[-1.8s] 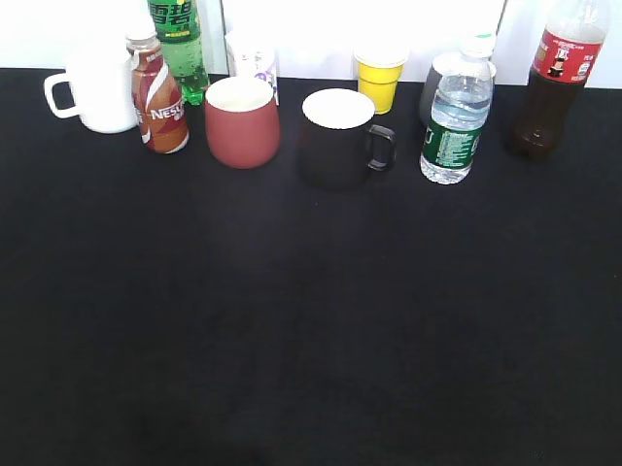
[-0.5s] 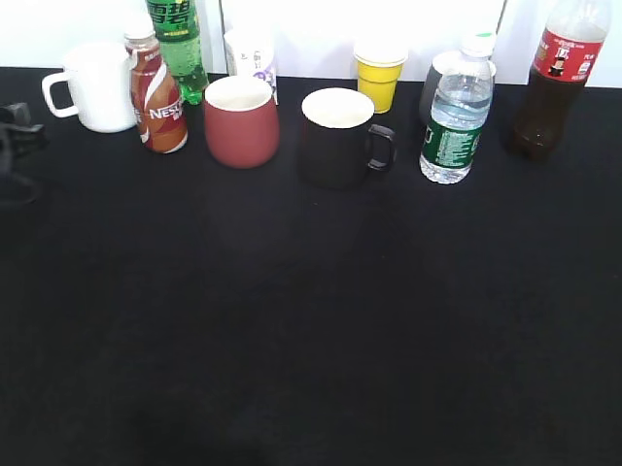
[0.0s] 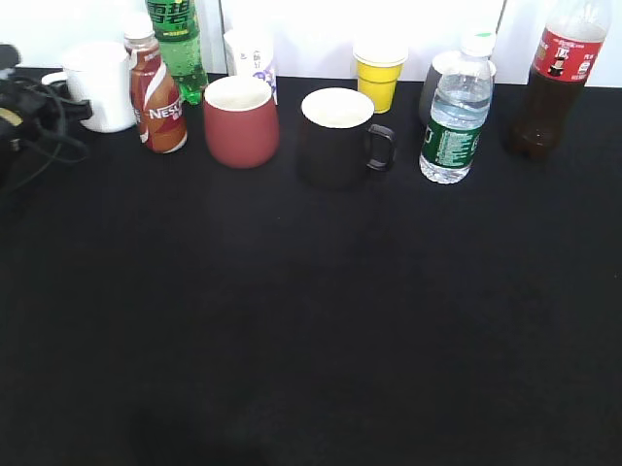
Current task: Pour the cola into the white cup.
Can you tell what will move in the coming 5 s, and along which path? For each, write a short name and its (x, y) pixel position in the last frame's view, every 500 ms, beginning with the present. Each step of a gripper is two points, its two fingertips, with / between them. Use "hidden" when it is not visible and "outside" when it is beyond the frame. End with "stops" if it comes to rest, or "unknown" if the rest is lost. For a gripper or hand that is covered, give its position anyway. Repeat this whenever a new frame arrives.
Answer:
white mug: (95, 87) (85, 83) (113, 124) (184, 160) (187, 161) (187, 161) (187, 161) (187, 155) (195, 163) (200, 172) (202, 175)
cola bottle with red label: (561, 72) (561, 72) (561, 72) (561, 72) (561, 72) (561, 70) (562, 68) (583, 21) (462, 8) (346, 20) (327, 34)
robot's left gripper: (51, 95)/(66, 94) (33, 75)/(38, 74) (65, 82)/(71, 84) (148, 111)/(154, 113) (148, 110)/(153, 113) (148, 110)/(153, 113) (148, 110)/(153, 113) (148, 103)/(153, 105) (168, 111)/(174, 114) (168, 123)/(173, 126) (175, 118)/(180, 121)
robot's right gripper: outside outside outside outside (557, 114)/(615, 112) (525, 102)/(577, 101) (518, 97)/(550, 95) (563, 15)/(596, 12) outside (333, 36)/outside (347, 24)/outside

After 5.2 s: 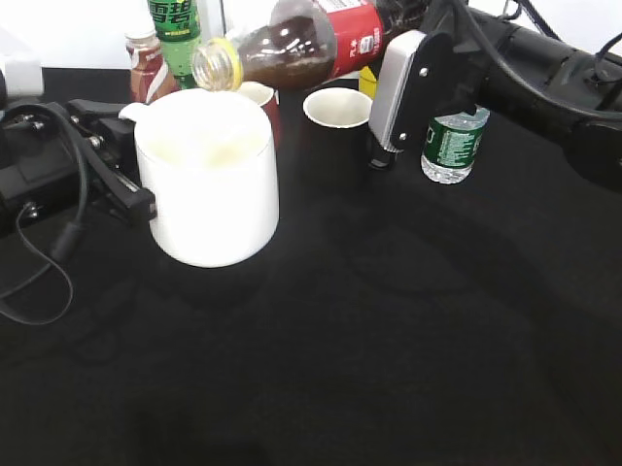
white mug: (204, 177) (204, 177) (204, 178) (204, 177) (201, 169) (198, 162) (142, 149) (60, 113) (73, 101) (84, 97) (96, 93)
cola bottle with red label: (327, 41) (327, 42) (327, 44) (331, 41) (351, 22) (373, 4) (457, 31) (558, 73) (566, 72) (585, 68) (605, 64)
robot's left gripper: (174, 117)/(179, 120) (173, 116)/(178, 119) (173, 117)/(178, 120) (173, 119)/(178, 122) (168, 105)/(173, 108) (165, 104)/(170, 106) (150, 107)/(155, 109) outside (60, 80)/(65, 81) (46, 96)/(70, 96) outside/(17, 108)
robot's right gripper: (349, 23)/outside (352, 18)/outside (353, 14)/outside (353, 8)/outside (340, 22)/outside (327, 13)/outside (417, 60)/(451, 51) (494, 101)/(533, 93) (494, 101)/(534, 92) (494, 102)/(534, 92) (568, 74)/(610, 75)

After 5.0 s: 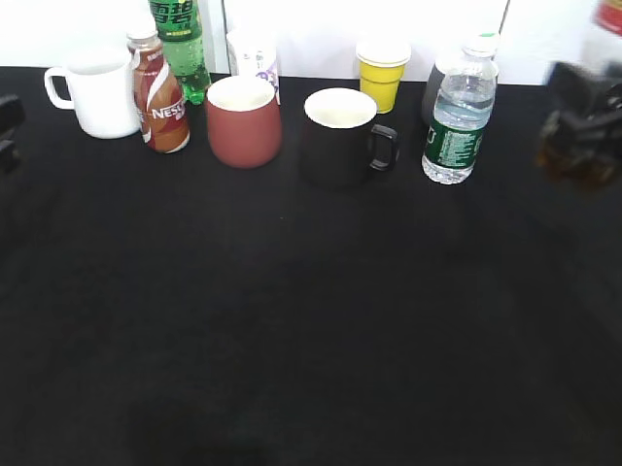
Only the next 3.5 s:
cola bottle with red label: (605, 64) (594, 42) (565, 70) stops
robot's left gripper: outside/(17, 108) (32, 97)/(65, 104) (33, 98)/(65, 104) (32, 97)/(64, 103) outside/(33, 159) outside outside outside
robot's right gripper: (568, 74)/(610, 75) (554, 58)/(586, 59) (520, 95)/(548, 89) (541, 107)/(586, 103) (530, 204)/(589, 197) outside outside outside

